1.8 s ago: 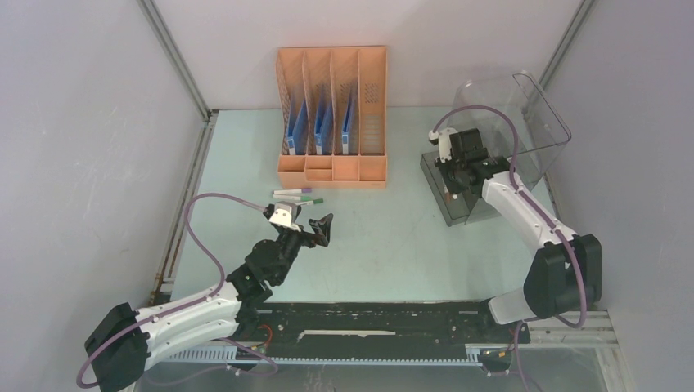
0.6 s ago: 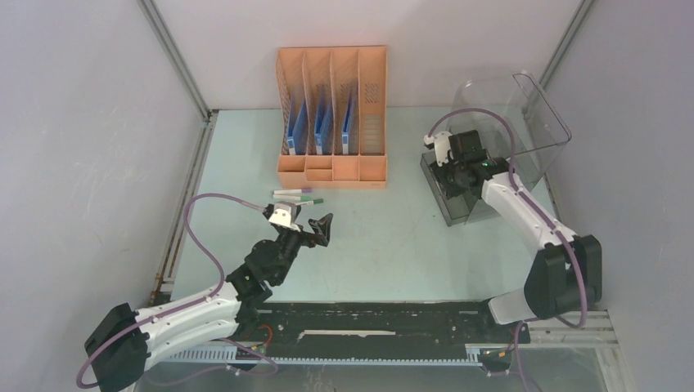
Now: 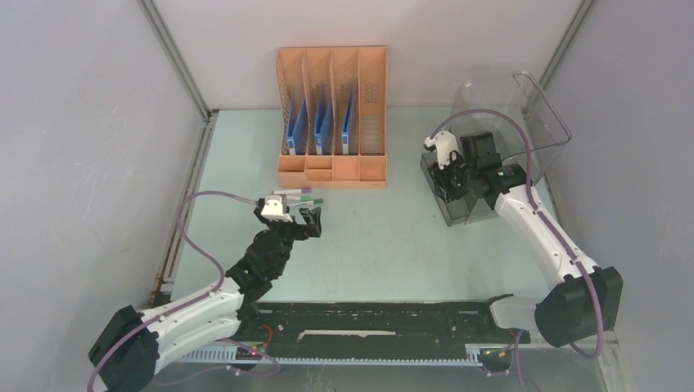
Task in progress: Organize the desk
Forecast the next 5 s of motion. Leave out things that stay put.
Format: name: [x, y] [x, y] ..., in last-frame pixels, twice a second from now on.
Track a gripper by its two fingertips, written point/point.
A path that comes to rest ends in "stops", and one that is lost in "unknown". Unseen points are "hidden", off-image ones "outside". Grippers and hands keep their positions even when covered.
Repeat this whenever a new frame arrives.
white marker with dark green cap: [305, 203] [305, 203] [305, 203] [305, 203] [305, 203] [305, 203] [303, 212] [300, 224] [302, 229] [330, 212] [361, 204]
robot's left gripper: [288, 206]/[318, 206] [278, 206]/[298, 194] [286, 211]/[300, 199] [290, 213]/[304, 200] [289, 214]/[303, 201] [291, 211]/[305, 198] [294, 210]/[300, 206] [296, 224]/[296, 224] [299, 224]/[299, 224] [329, 205]/[329, 205] [361, 197]/[361, 197]
robot's right gripper: [435, 192]/[444, 186] [433, 194]/[442, 187] [433, 195]/[441, 187] [433, 194]/[442, 187] [433, 194]/[441, 187] [433, 195]/[441, 187] [433, 195]/[441, 187] [430, 196]/[438, 187] [403, 219]/[413, 189] [386, 243]/[390, 219] [381, 237]/[386, 214]

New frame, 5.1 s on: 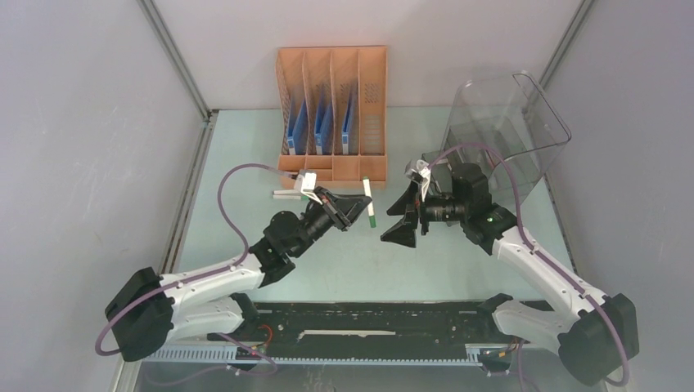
white marker with dark green cap: [370, 203] [383, 204] [386, 205] [390, 207] [401, 197] [420, 179] hidden hidden hidden hidden hidden
robot's left gripper: [369, 197]/[369, 197] [383, 200]/[383, 200] [388, 200]/[388, 200] [371, 193]/[387, 202] [316, 198]/[345, 206] [298, 203]/[329, 208] [298, 204]/[330, 209] [298, 204]/[329, 208] [298, 204]/[329, 208] [282, 200]/[312, 200] [270, 202]/[295, 188]
robot's right gripper: [381, 236]/[386, 213] [380, 230]/[386, 211] [384, 219]/[385, 217] [387, 221]/[387, 219] [403, 209]/[404, 207] [426, 191]/[428, 190] [444, 187]/[445, 186] [448, 191]/[450, 190] [439, 194]/[450, 187] [426, 206]/[435, 197] [425, 208]/[434, 199]

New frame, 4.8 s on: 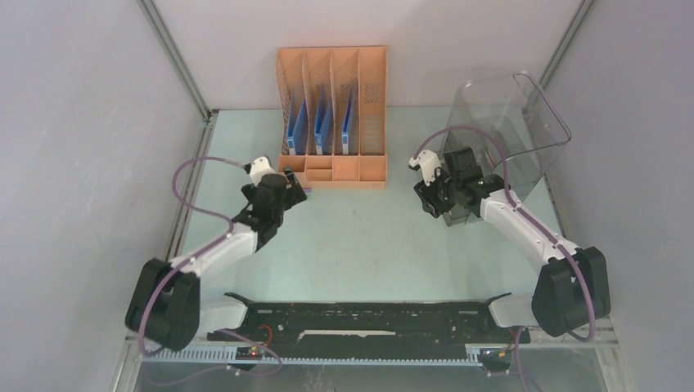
white marker with light green cap: [292, 197] [292, 197] [291, 198] [289, 200] [288, 203] [293, 218] [308, 212] [332, 206] [358, 204] [381, 202] [396, 200]
robot's left gripper: [271, 198]/[297, 186] [276, 202]/[297, 189] [278, 204]/[296, 193] [282, 203]/[293, 196] [287, 202]/[290, 200] [290, 213]/[290, 213] [306, 216]/[307, 216] [330, 203]/[330, 203] [357, 207]/[358, 207] [380, 203]/[380, 203] [397, 201]/[398, 202]
robot's right gripper: [425, 208]/[434, 199] [425, 208]/[434, 198] [425, 207]/[434, 197] [425, 206]/[434, 196] [425, 205]/[434, 195] [423, 205]/[432, 195] [415, 213]/[422, 201] [408, 223]/[412, 210] [403, 224]/[405, 211] [399, 226]/[402, 212] [394, 224]/[397, 211]

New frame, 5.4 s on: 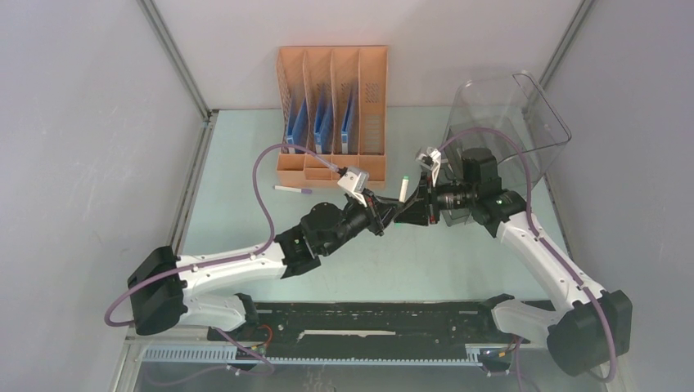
white marker with light green cap: [402, 201] [402, 205] [403, 208] [413, 202] [422, 190] hidden hidden hidden hidden hidden hidden
robot's left gripper: [402, 203]/[402, 203] [396, 199]/[402, 202] [358, 198]/[378, 207] [328, 201]/[356, 207] [319, 206]/[348, 210] [314, 208]/[343, 211] [312, 209]/[341, 211] [310, 212]/[339, 213] [307, 210]/[335, 210] [295, 207]/[321, 200] [288, 207]/[310, 191]
robot's right gripper: [393, 218]/[394, 215] [394, 216]/[394, 216] [399, 221]/[399, 221] [412, 211]/[412, 211] [427, 201]/[427, 201] [442, 193]/[442, 193] [447, 190]/[448, 190] [445, 193]/[451, 189] [437, 197]/[445, 192] [431, 202]/[438, 197] [430, 203]/[436, 198]

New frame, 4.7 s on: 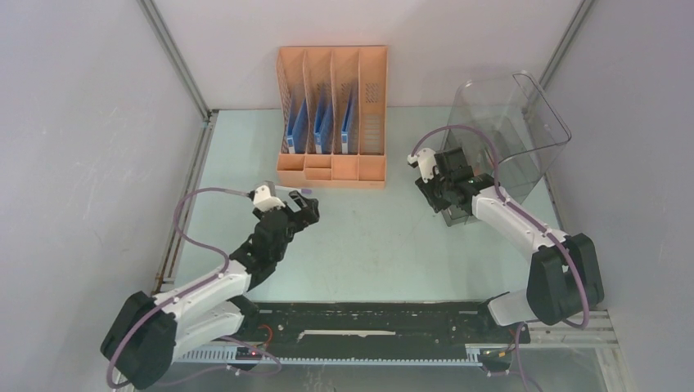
white marker with purple cap: [293, 189] [293, 189] [293, 189] [293, 189] [290, 189] [287, 198] [286, 200] [286, 201] [285, 202] [282, 206] [286, 216]
robot's left gripper: [291, 210]/[315, 200] [287, 208]/[308, 191] [287, 204]/[302, 189] [284, 202]/[298, 188] [286, 198]/[294, 188] [279, 214]/[286, 206] [278, 212]/[289, 202] [283, 205]/[293, 195] [282, 206]/[288, 200] [284, 206]/[284, 206] [285, 217]/[285, 217]

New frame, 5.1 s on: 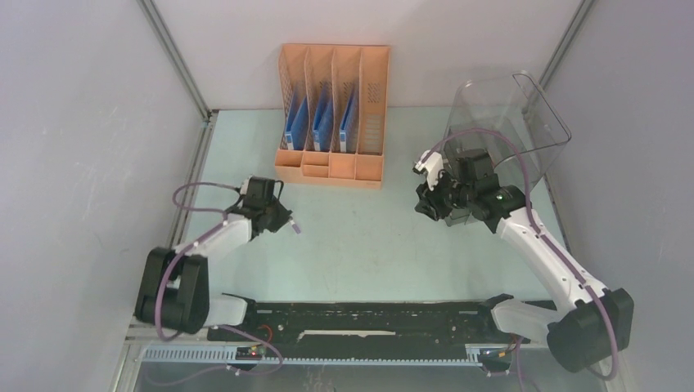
white marker with purple cap: [288, 219] [324, 200] [354, 197] [379, 195] [394, 198] [402, 199] [401, 199] [407, 198] [419, 187] [428, 177] hidden
robot's left gripper: [289, 218]/[289, 218] [324, 202]/[324, 202] [354, 200]/[354, 200] [381, 199]/[381, 199] [397, 201]/[397, 201] [402, 203]/[402, 203] [402, 202]/[404, 203] [374, 193]/[394, 205] [318, 199]/[349, 205] [295, 207]/[327, 209] [292, 208]/[325, 209]
robot's right gripper: [416, 208]/[421, 200] [408, 223]/[411, 210] [403, 226]/[406, 213] [400, 223]/[403, 208] [397, 221]/[402, 207] [397, 216]/[401, 207] [400, 210]/[400, 210] [405, 208]/[405, 208] [425, 195]/[425, 195] [439, 189]/[439, 189] [447, 187]/[447, 187]

